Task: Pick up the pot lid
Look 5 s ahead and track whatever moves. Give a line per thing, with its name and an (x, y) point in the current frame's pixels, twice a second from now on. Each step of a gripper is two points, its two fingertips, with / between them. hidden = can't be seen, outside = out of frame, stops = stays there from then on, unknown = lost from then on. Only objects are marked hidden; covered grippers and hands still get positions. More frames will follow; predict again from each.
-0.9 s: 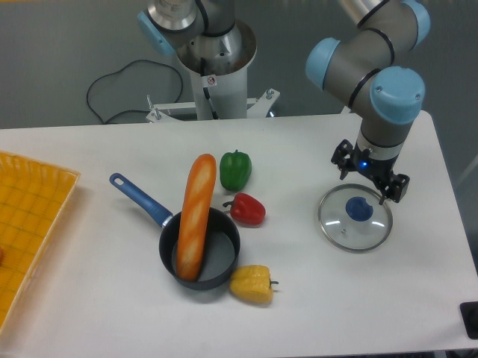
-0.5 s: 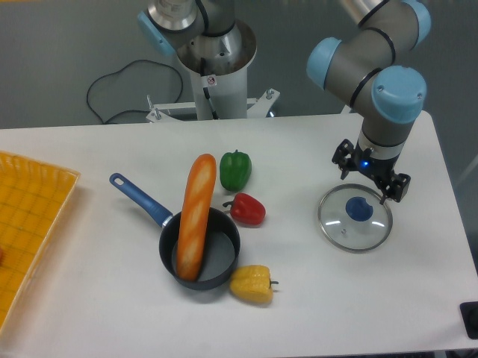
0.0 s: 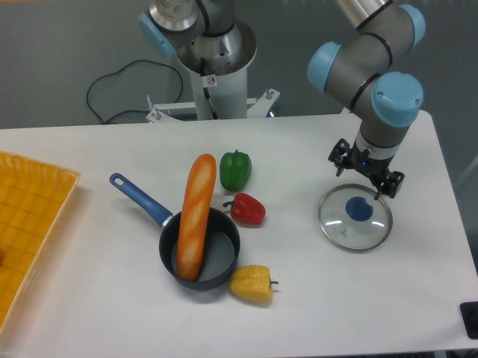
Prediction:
glass pot lid with blue knob: (356, 218) (356, 218) (356, 218) (356, 218) (356, 218) (356, 218) (356, 218) (356, 219) (357, 219) (351, 211) (345, 196)
gripper: (375, 196)/(340, 175) (381, 190)/(346, 171) (381, 197)/(348, 176) (372, 210)/(341, 186) (376, 217)/(345, 192) (375, 222)/(344, 198) (376, 225)/(345, 201) (373, 222)/(349, 203) (367, 219)/(352, 207) (363, 214)/(350, 204) (350, 193)/(338, 182)

